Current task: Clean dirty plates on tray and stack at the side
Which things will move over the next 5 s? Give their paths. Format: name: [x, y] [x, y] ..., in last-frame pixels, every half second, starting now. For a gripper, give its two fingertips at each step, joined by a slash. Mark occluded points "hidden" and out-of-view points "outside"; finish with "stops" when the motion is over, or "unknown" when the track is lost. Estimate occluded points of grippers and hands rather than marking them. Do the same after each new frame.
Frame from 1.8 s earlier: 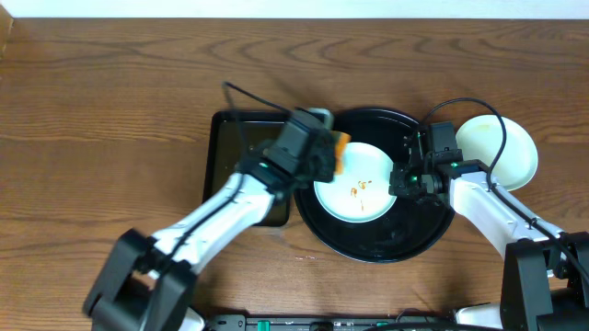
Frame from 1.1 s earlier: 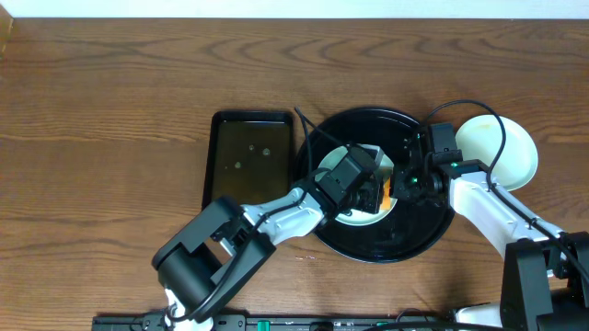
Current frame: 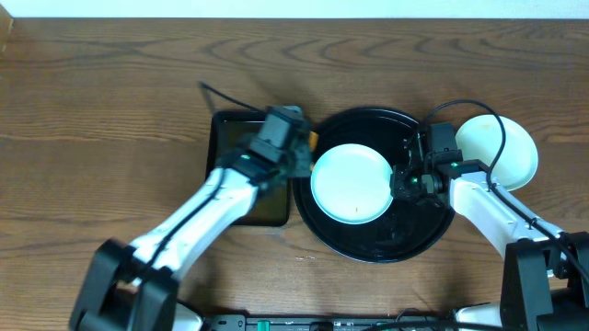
orange and green sponge: [307, 151] [288, 150] [326, 169] [365, 187] [333, 162] hidden hidden hidden hidden hidden hidden
pale green plate: [352, 184] [351, 184] [350, 183] [350, 183] [348, 179] [346, 175] [349, 168] [367, 151] [378, 146] [371, 141] [371, 138]
robot's left gripper: [294, 153]/[296, 153] [282, 153]/[284, 153] [344, 176]/[346, 176] [356, 199]/[358, 199] [314, 163]/[315, 163] [290, 149]/[292, 149] [249, 151]/[251, 151] [241, 151]/[243, 150] stops
robot's right gripper: [392, 185]/[398, 186] [389, 184]/[389, 184] [388, 184]/[388, 184] [388, 184]/[388, 184] [385, 185]/[385, 185] [382, 185]/[382, 185] [388, 160]/[388, 160] [412, 140]/[412, 140] [428, 138]/[428, 138] [396, 128]/[396, 128] [399, 126]/[399, 126]

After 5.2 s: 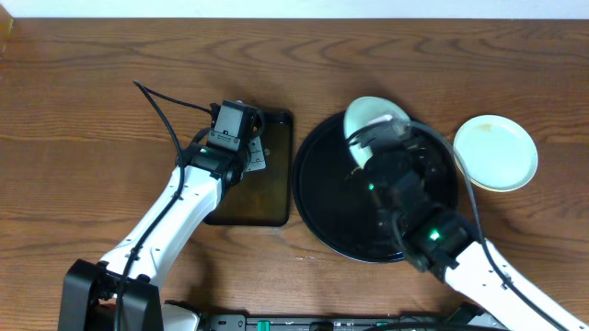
orange and green sponge: hidden hidden hidden hidden [268, 158] [277, 165] [276, 169] [260, 165] [251, 178] [255, 169] [255, 162]
pale green plate: [377, 137] [427, 143] [476, 149] [497, 152] stops
robot's left gripper: [242, 150]/[243, 150] [244, 156]/[246, 156] [246, 158]/[248, 158] [249, 156]/[251, 156] [262, 160]/[263, 160] [276, 169]/[277, 169] [271, 171]/[273, 171] [258, 169]/[260, 169] [245, 175]/[247, 175] [250, 163]/[254, 163] [233, 148]/[262, 148]
robot's right gripper: [416, 127]/[416, 127] [487, 139]/[487, 139] [555, 162]/[556, 163] [508, 158]/[525, 177] [491, 163]/[507, 179] [490, 165]/[506, 180] [490, 165]/[506, 180] [490, 167]/[504, 181] [489, 168]/[504, 182] [489, 168]/[504, 182] [482, 166]/[499, 178]

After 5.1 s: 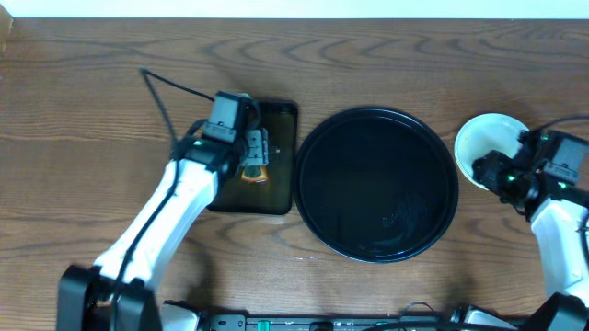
robot's left gripper: [227, 144]/[259, 143] [192, 176]/[227, 171] [174, 196]/[212, 190] [161, 210]/[201, 204] stops
robot's right gripper: [474, 163]/[493, 174] [406, 164]/[450, 161] [419, 170]/[469, 167] [439, 186]/[495, 183] [439, 187]/[495, 184] [444, 183]/[502, 181] [443, 179]/[501, 175] [428, 189]/[479, 185] stops

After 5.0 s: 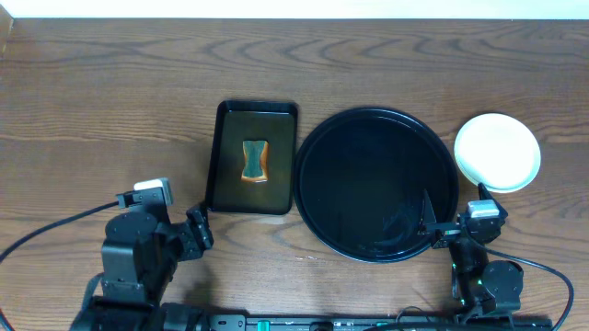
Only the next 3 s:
robot's left gripper: [161, 212]/[201, 206] [170, 203]/[206, 198] [163, 185]/[202, 183] [171, 189]/[210, 189] stops

